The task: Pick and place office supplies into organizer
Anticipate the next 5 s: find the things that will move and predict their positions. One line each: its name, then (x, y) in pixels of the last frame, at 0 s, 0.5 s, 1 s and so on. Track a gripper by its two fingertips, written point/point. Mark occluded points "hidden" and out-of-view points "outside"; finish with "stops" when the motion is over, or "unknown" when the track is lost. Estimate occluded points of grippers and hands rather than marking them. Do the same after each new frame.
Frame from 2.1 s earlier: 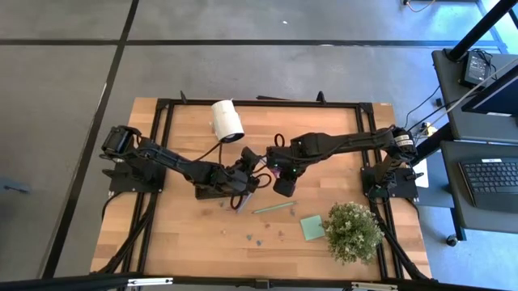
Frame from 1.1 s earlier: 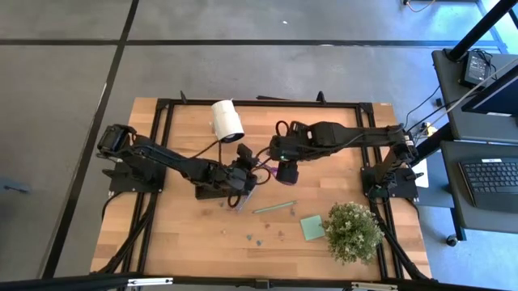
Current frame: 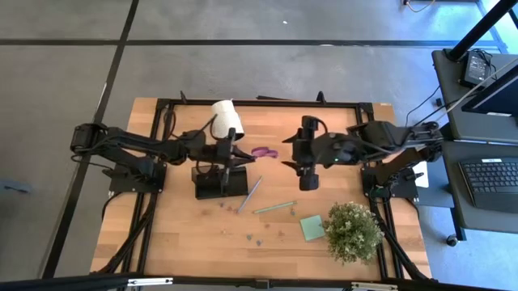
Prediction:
pink-handled scissors: (250, 155) (246, 158) (247, 158) (247, 159) (246, 162) (245, 160) (228, 167) (216, 169) (216, 162) (222, 160) (219, 165)
robot's left gripper: (255, 160)/(255, 160) (255, 162)/(255, 162) (255, 161)/(255, 162) (255, 161)/(255, 162) (254, 166)/(253, 172) (234, 157)/(232, 167) (209, 156)/(209, 165) (200, 147)/(202, 155) stops
robot's right gripper: (281, 164)/(281, 145) (266, 170)/(267, 152) (266, 166)/(266, 157) (266, 163)/(266, 161) (266, 163)/(266, 161) (265, 162)/(265, 160) (238, 167)/(237, 165) (223, 170)/(223, 168) (229, 161)/(228, 160) (235, 161)/(235, 159) (229, 165)/(229, 164)

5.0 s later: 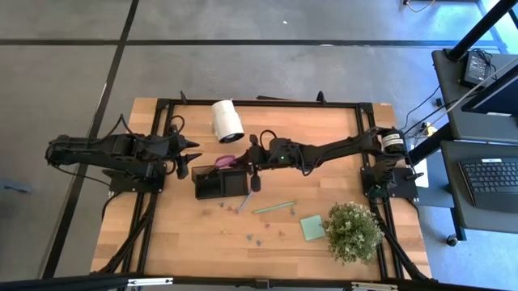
robot's right gripper: (229, 165)/(229, 164) (223, 169)/(223, 168) (218, 171)/(219, 170) (219, 173)/(219, 170) (220, 176)/(221, 169) (230, 177)/(230, 168) (263, 182)/(260, 173) (262, 180)/(257, 171) (262, 180)/(257, 172) (264, 181)/(259, 174) (263, 183)/(260, 178)

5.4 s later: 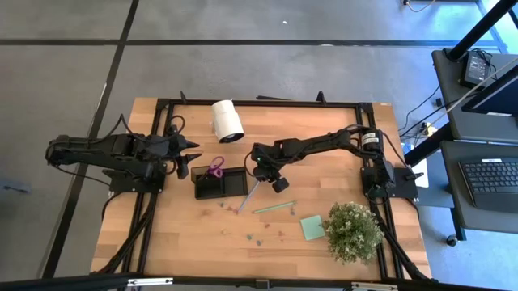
pink-handled scissors: (215, 170) (215, 170) (204, 165) stops
light blue pen: (249, 195) (249, 195) (244, 190) (244, 191) (243, 189) stops
small gray binder clip: (221, 205) (221, 205) (210, 200) (202, 197) stops
small pink binder clip: (229, 209) (229, 209) (213, 197) (207, 200) stops
robot's left gripper: (199, 146)/(201, 154) (199, 146)/(201, 154) (199, 146)/(201, 154) (201, 146)/(203, 154) (209, 153)/(209, 162) (213, 156)/(213, 165) (212, 157)/(212, 165) (212, 157)/(212, 166) (213, 157)/(214, 166) (214, 156)/(215, 165) (215, 153)/(216, 162)
robot's right gripper: (264, 183)/(261, 179) (264, 184)/(261, 179) (264, 182)/(263, 182) (265, 183)/(265, 182) (262, 187)/(261, 187) (255, 180)/(255, 179) (254, 185)/(250, 179) (263, 174)/(260, 169) (264, 173)/(261, 170) (259, 165)/(257, 162) (256, 170)/(254, 166)

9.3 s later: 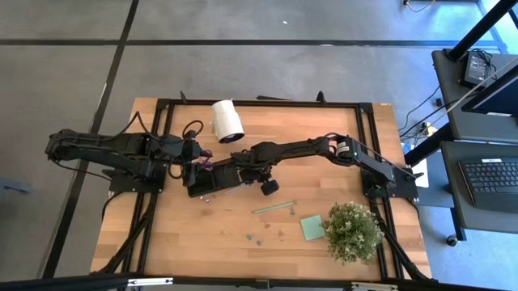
light blue pen: (239, 187) (238, 187) (236, 185) (236, 173) (235, 166) hidden hidden (231, 171) stops
robot's left gripper: (212, 157)/(212, 165) (212, 157)/(212, 165) (212, 157)/(212, 165) (214, 154)/(213, 164) (225, 160)/(224, 171) (226, 155)/(226, 166) (215, 154)/(214, 165) (217, 164)/(216, 172) (227, 174)/(226, 181) (231, 179)/(230, 183) (229, 180)/(229, 181)
robot's right gripper: (262, 178)/(261, 177) (263, 177)/(263, 176) (262, 174)/(262, 173) (267, 164)/(267, 163) (268, 155)/(268, 154) (266, 144)/(266, 143) (261, 149)/(261, 148) (258, 152)/(258, 152) (256, 157)/(256, 157) stops

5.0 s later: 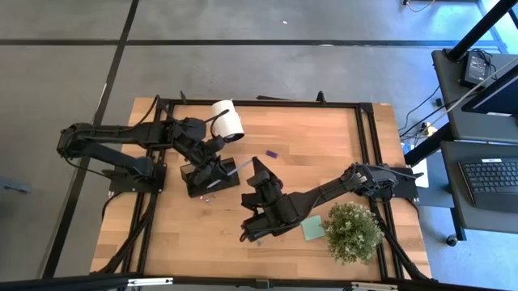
light blue pen: (231, 173) (229, 177) (236, 171) (219, 163) (206, 164) (199, 163) (202, 160) (206, 156) (209, 154) stops
robot's left gripper: (229, 180)/(229, 181) (229, 181)/(229, 182) (226, 172)/(226, 173) (217, 164)/(216, 165) (209, 163)/(208, 164) (202, 164)/(201, 165) (204, 162)/(204, 162) (210, 157)/(210, 158) stops
robot's right gripper: (256, 157)/(255, 157) (255, 164)/(252, 160) (261, 178)/(261, 164) (266, 158)/(272, 143) (256, 154)/(261, 138) (244, 159)/(247, 143) (258, 155)/(262, 140) (268, 150)/(271, 136) (268, 154)/(271, 140) (268, 154)/(271, 140) (245, 162)/(244, 148)

